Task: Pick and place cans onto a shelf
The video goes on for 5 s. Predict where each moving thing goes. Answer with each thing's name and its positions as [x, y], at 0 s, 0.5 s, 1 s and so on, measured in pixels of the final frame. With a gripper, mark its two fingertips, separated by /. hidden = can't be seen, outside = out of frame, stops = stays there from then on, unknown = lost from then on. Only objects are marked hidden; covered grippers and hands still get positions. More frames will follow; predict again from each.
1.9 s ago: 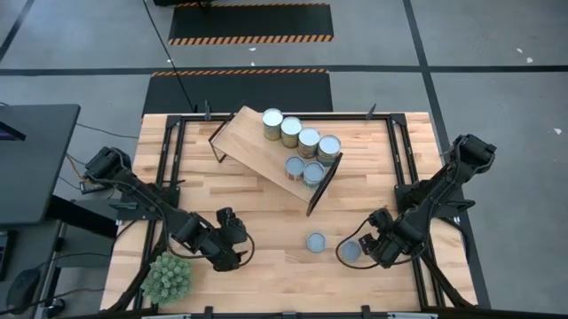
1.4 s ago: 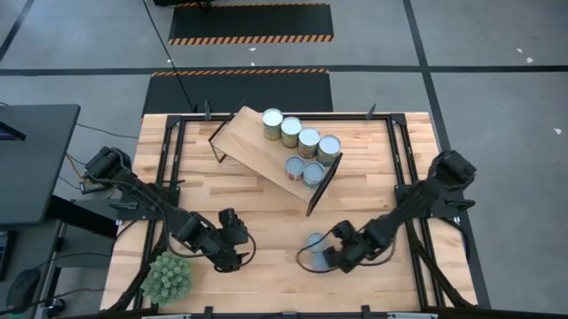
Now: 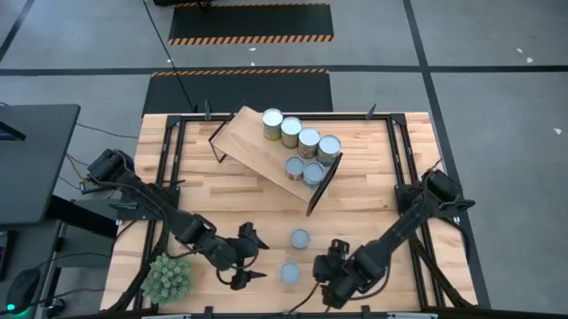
short can with pink label: [289, 273] [289, 273] [289, 273] [289, 273] [289, 273] [289, 273] [287, 265] [283, 247] [275, 201] [272, 165] [275, 157]
robot's left gripper: [268, 249]/[265, 276] [279, 254]/[278, 281] [291, 258]/[289, 286] [295, 257]/[293, 284] [294, 260]/[289, 285] [293, 259]/[289, 284] [294, 260]/[294, 278] [285, 235]/[288, 253] [271, 191]/[279, 207] [264, 157]/[274, 171] [273, 149]/[281, 163]
robot's right gripper: [321, 286]/[325, 263] [338, 302]/[346, 280] [341, 301]/[350, 279] [340, 300]/[350, 279] [340, 301]/[350, 280] [341, 301]/[351, 280] [341, 301]/[352, 281] [341, 297]/[352, 277] [335, 289]/[347, 270] [328, 282]/[341, 263] [326, 279]/[339, 261]

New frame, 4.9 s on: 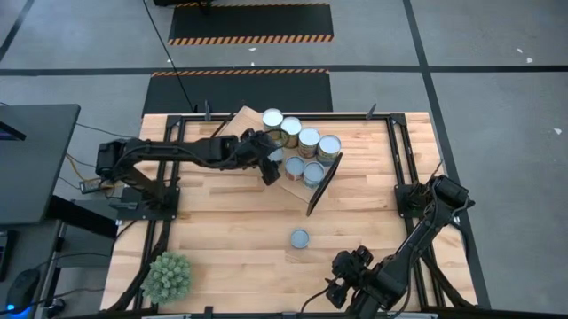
robot's right gripper: [326, 279]/[339, 261] [326, 279]/[339, 261] [326, 279]/[339, 262] [325, 281]/[338, 263] [326, 282]/[339, 264] [323, 277]/[336, 258] [319, 276]/[331, 258] [310, 287]/[322, 269] [296, 305]/[306, 289] [287, 317]/[293, 304] [287, 317]/[292, 306]

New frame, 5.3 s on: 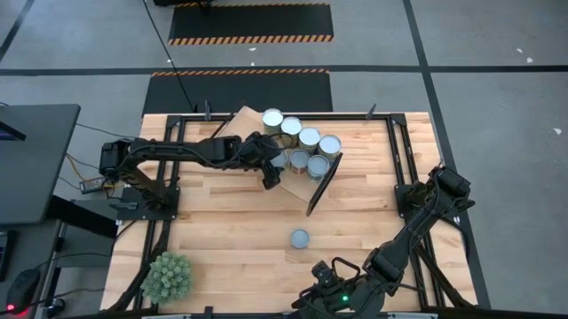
robot's left gripper: [276, 152]/[284, 169] [274, 152]/[282, 169] [275, 148]/[284, 168] [275, 140]/[284, 162] [274, 136]/[283, 158] [276, 156]/[278, 181] [277, 173]/[278, 197] [259, 182]/[266, 206] [257, 157]/[262, 182] [262, 150]/[266, 169] [265, 146]/[270, 163]
robot's right gripper: [287, 317]/[292, 306] [287, 317]/[292, 306] [287, 317]/[292, 306] [286, 317]/[291, 306] [286, 317]/[290, 308] outside/[290, 308] outside/[290, 308] [280, 313]/[283, 296] [267, 292]/[272, 274] [277, 252]/[286, 234] [293, 241]/[302, 222]

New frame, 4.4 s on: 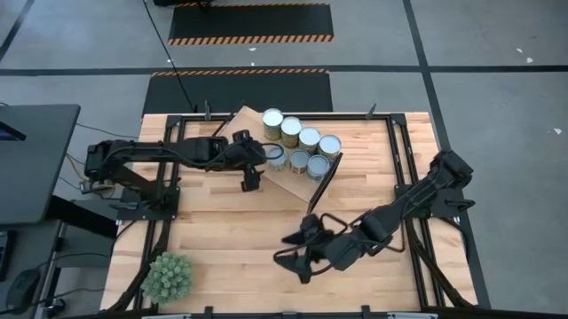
short can with dark label: hidden hidden [300, 238] [300, 238] [300, 238] [300, 238] [300, 238] [300, 238] [300, 238] [293, 234] [286, 230]
robot's left gripper: [260, 150]/[264, 170] [265, 147]/[269, 164] [270, 143]/[274, 158] [275, 182]/[274, 197] [265, 218]/[264, 233] [252, 227]/[249, 243] [244, 226]/[240, 241] [240, 236]/[238, 251] [231, 239]/[230, 253] [230, 234]/[230, 249] [236, 230]/[238, 245]
robot's right gripper: [273, 260]/[281, 242] [291, 241]/[300, 222] [293, 241]/[302, 222] [306, 266]/[312, 245] [324, 288]/[328, 267] [313, 291]/[320, 268] [328, 275]/[337, 254] [330, 265]/[339, 246] [322, 261]/[331, 242] [300, 262]/[309, 243] [285, 248]/[293, 229]

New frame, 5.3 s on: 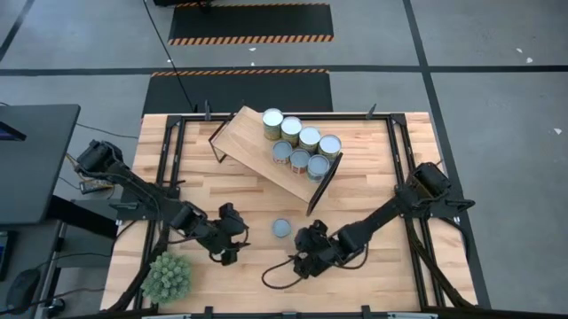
short can with dark label: [281, 228] [281, 228] [281, 228] [280, 227] [276, 226] [270, 224] [261, 215] [257, 179] [255, 155] [257, 141] [261, 143]
robot's left gripper: [248, 229]/[250, 244] [263, 223]/[265, 242] [281, 214]/[283, 232] [281, 211]/[283, 225] [277, 219]/[277, 221] [271, 215]/[271, 215] [264, 207]/[264, 208] [258, 171]/[258, 171] [248, 139]/[248, 139] [251, 135]/[252, 135] [255, 135]/[256, 135]
robot's right gripper: [288, 255]/[297, 237] [298, 265]/[307, 247] [300, 268]/[310, 249] [299, 269]/[310, 250] [299, 268]/[310, 250] [300, 268]/[311, 250] [302, 269]/[312, 250] [299, 267]/[309, 248] stops

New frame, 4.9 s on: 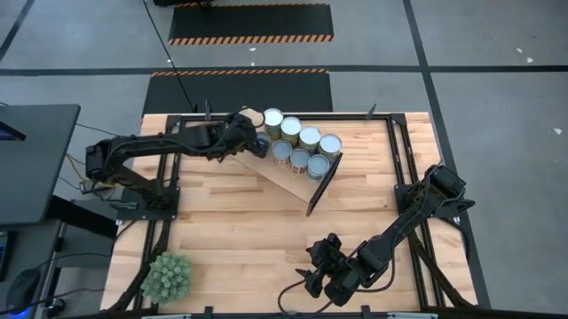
robot's left gripper: [255, 136]/[255, 136] [258, 139]/[258, 139] [257, 138]/[260, 139] [255, 138]/[263, 141] [257, 142]/[265, 145] [258, 150]/[263, 156] [259, 169]/[261, 178] [251, 185]/[252, 193] [235, 175]/[235, 183] [219, 167]/[218, 173] [209, 164]/[208, 168]
robot's right gripper: [296, 269]/[306, 250] [295, 269]/[305, 249] [295, 269]/[305, 250] [295, 269]/[305, 250] [295, 269]/[305, 250] [293, 270]/[303, 250] [300, 259]/[310, 238] [311, 248]/[319, 229] [316, 238]/[319, 228] [326, 225]/[326, 224] [331, 214]/[331, 214]

